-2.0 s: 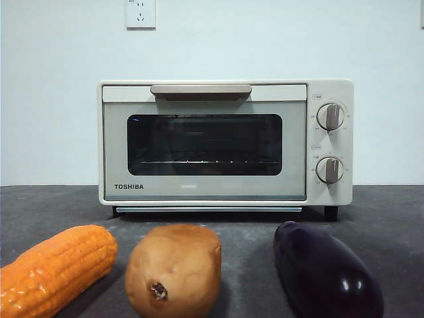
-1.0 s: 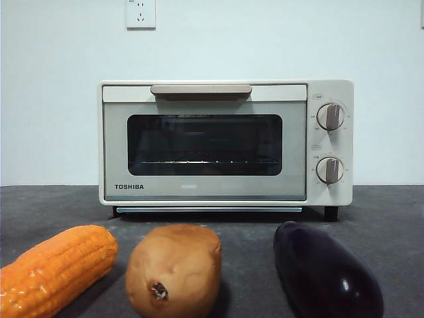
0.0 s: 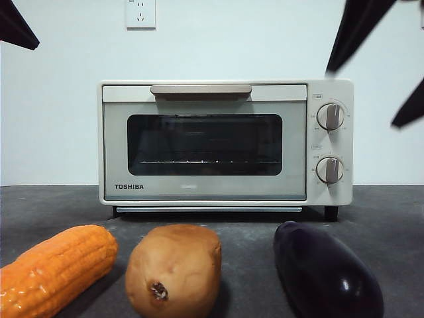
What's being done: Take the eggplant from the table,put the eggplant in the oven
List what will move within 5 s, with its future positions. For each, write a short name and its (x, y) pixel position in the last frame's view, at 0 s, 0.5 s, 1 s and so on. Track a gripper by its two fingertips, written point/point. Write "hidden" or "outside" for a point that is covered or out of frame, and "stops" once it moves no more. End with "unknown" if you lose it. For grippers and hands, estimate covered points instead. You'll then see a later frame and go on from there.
purple eggplant: (327, 275) (327, 273) (359, 153) (394, 23) hidden hidden (380, 29) (256, 119) (216, 144) (219, 149) (214, 152)
oven door with glass window: (205, 142) (205, 142) (205, 142) (205, 142) (204, 142) (201, 168) (199, 213) stops
left gripper: (35, 48)/(38, 44) (35, 48)/(39, 44) (45, 52)/(49, 46) (143, 53)/(147, 49) (183, 79)/(186, 76) (183, 84)/(188, 82) (139, 68)/(145, 65) (34, 85)/(40, 81) outside outside outside
right gripper: (329, 73)/(394, 126) (256, 249)/(343, 249) (286, 164)/(341, 159) outside outside outside outside (229, 134)/(249, 123) (203, 162)/(215, 147) (199, 162)/(211, 145) (196, 110)/(207, 99)

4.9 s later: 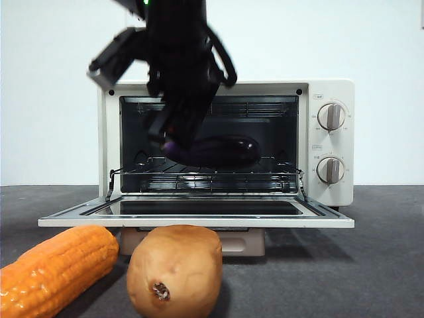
purple eggplant: (214, 152) (214, 152) (214, 152) (214, 152) (215, 138) (216, 139) (219, 144) stops
oven door with glass window: (199, 213) (199, 213) (199, 213) (199, 213) (200, 173) (204, 144) stops
left gripper: outside (30, 183)/(36, 179) (46, 231)/(52, 227) (56, 243)/(61, 237) (75, 188)/(79, 185) (98, 94)/(99, 89) (85, 71)/(88, 67) (72, 20)/(76, 15) (40, 77)/(45, 70) (30, 82)/(34, 75) (15, 72)/(19, 66)
right gripper: (182, 150)/(195, 135) (221, 38)/(229, 32) outside outside outside outside outside outside (349, 32)/(355, 38) (345, 54)/(350, 60) (343, 68)/(347, 74)

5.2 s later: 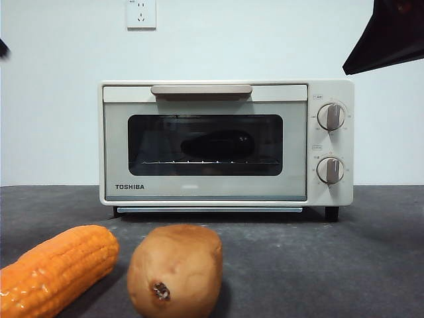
right gripper: (343, 68)/(347, 74) (342, 68)/(347, 74) (342, 68)/(347, 74) (342, 68)/(347, 74) (363, 43)/(367, 50) (392, 9)/(396, 15) outside outside outside outside outside

